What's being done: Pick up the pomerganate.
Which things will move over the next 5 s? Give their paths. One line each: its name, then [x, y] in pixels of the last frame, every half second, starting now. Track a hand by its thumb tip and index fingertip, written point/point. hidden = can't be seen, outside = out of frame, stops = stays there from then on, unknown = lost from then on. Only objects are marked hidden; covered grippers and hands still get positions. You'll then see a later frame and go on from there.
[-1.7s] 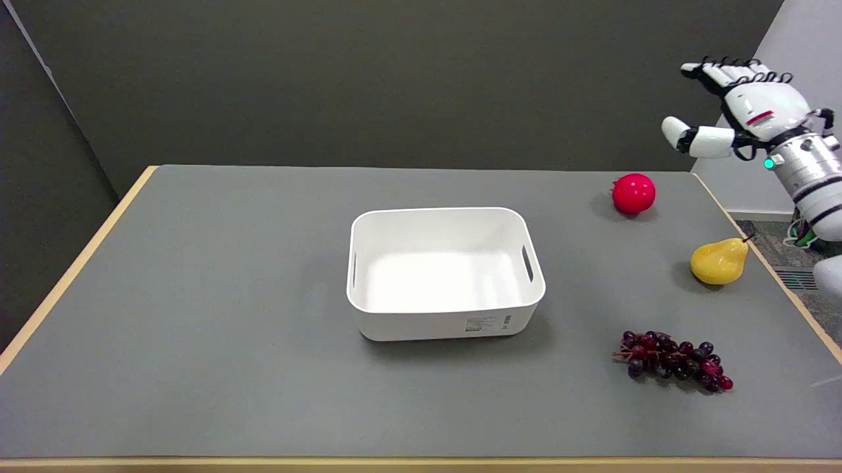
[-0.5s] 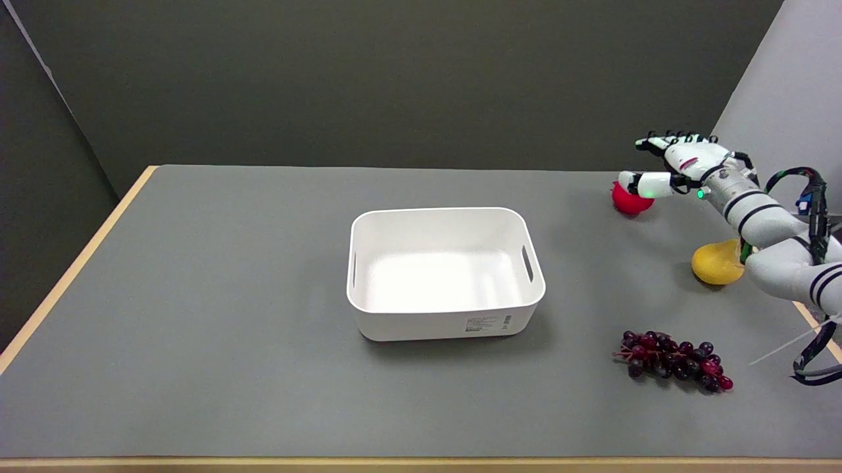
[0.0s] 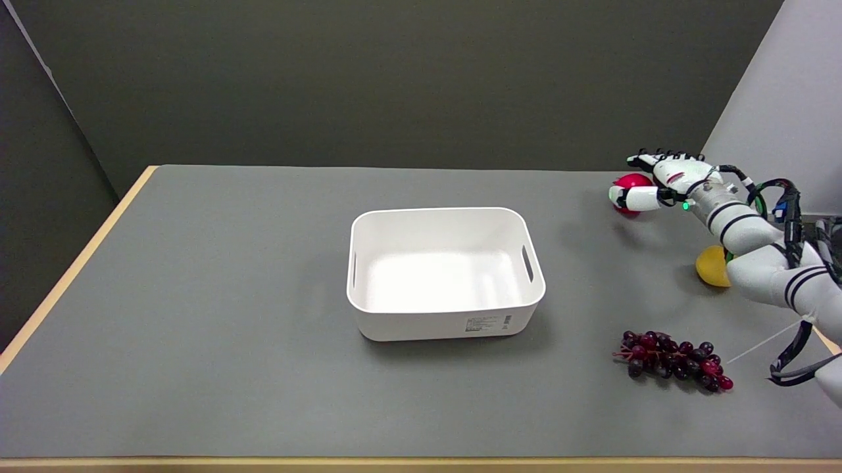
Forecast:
red pomegranate: [633, 193] [633, 194] [633, 195] [644, 204] [660, 214] stops
white five-fingered robot hand: [613, 192]/[628, 162] [612, 197]/[619, 162] [611, 203]/[610, 162] [615, 203]/[606, 168] [617, 197]/[603, 174] [601, 183]/[600, 153] [605, 160]/[615, 125] [635, 148]/[648, 111] [657, 153]/[672, 116] [660, 177]/[675, 143] [662, 199]/[676, 167]

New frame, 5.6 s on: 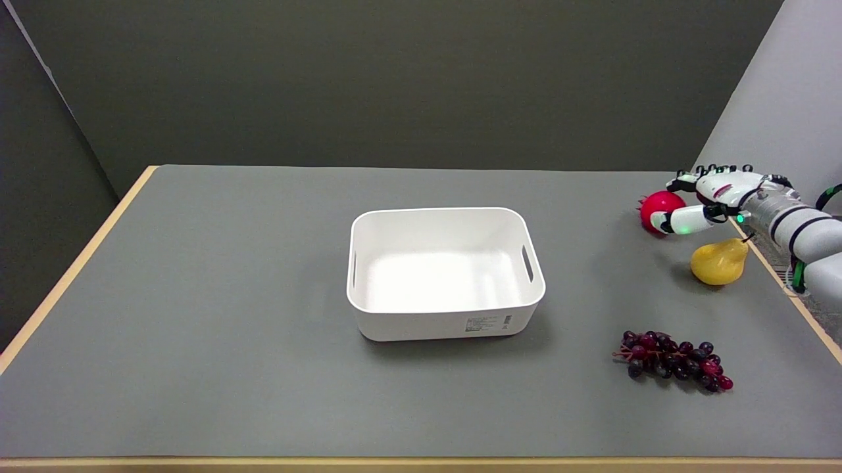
red pomegranate: [663, 213] [662, 212] [661, 212] [661, 212] [662, 213] [662, 213] [661, 213] [660, 214] [659, 216] [657, 208] [646, 167]
white five-fingered robot hand: [655, 217]/[667, 187] [654, 207]/[666, 176] [653, 197]/[665, 165] [650, 191]/[662, 158] [642, 200]/[653, 167] [646, 214]/[651, 175] [646, 219]/[648, 182] [644, 222]/[644, 190] [639, 228]/[643, 197] [631, 219]/[650, 187] [618, 178]/[642, 144]

